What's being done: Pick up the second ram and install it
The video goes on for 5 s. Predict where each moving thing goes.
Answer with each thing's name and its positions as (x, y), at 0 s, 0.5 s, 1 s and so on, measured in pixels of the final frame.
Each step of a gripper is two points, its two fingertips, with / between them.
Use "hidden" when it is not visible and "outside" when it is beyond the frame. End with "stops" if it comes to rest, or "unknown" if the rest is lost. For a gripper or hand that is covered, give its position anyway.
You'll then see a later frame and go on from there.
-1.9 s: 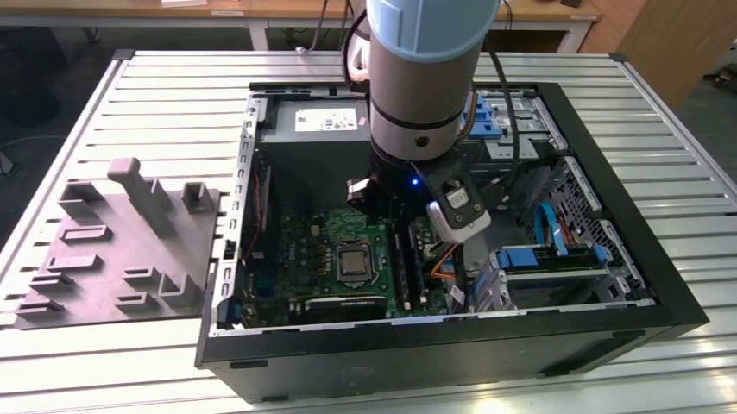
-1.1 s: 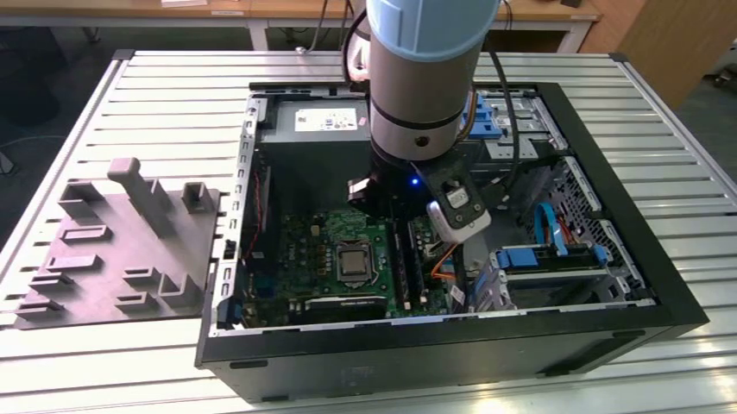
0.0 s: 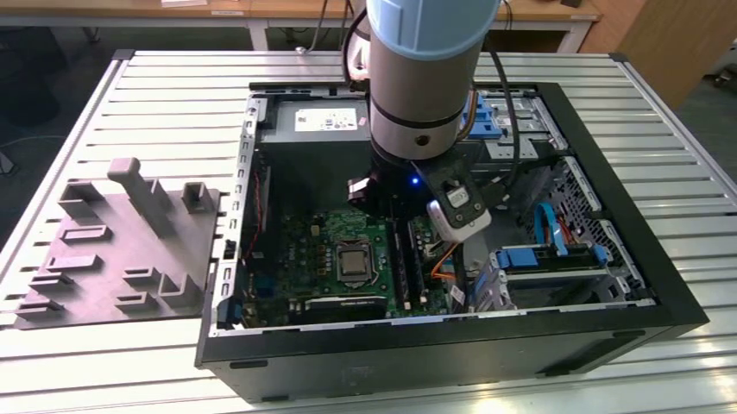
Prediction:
gripper: (402, 231)/(402, 231) (402, 230)/(402, 230) (401, 227)/(401, 227) (400, 221)/(400, 221) stops

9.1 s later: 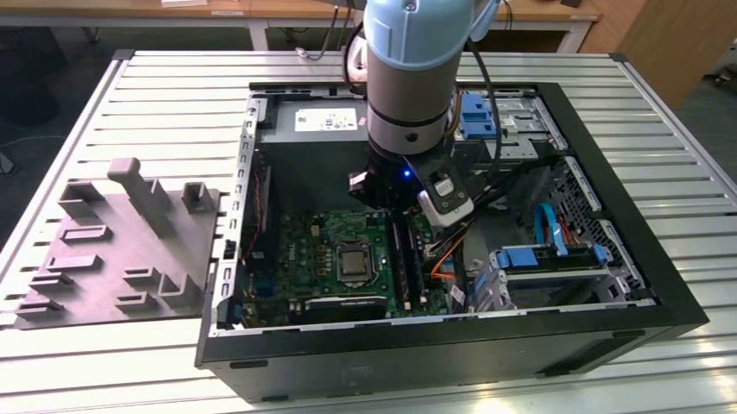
gripper: (397, 221)/(397, 221) (398, 221)/(397, 221) (399, 214)/(399, 214) (399, 212)/(399, 212) (399, 213)/(399, 213) (400, 219)/(400, 219) (402, 227)/(401, 227) (402, 233)/(402, 233) (403, 239)/(403, 239) (404, 247)/(404, 247) (405, 253)/(405, 253)

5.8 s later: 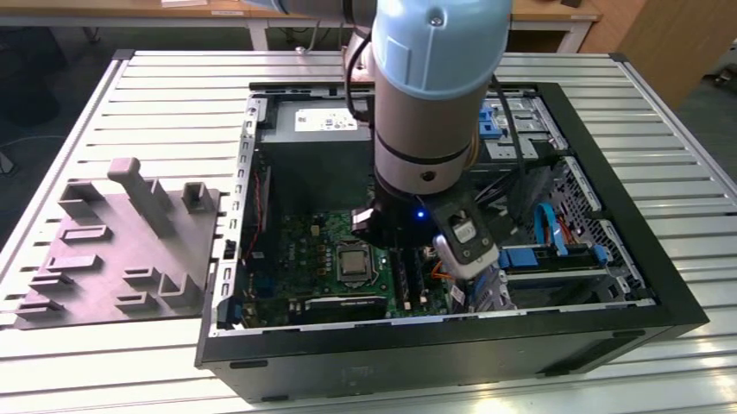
gripper: (406, 260)/(406, 260) (406, 262)/(406, 262) (407, 266)/(407, 266) (407, 270)/(407, 270) stops

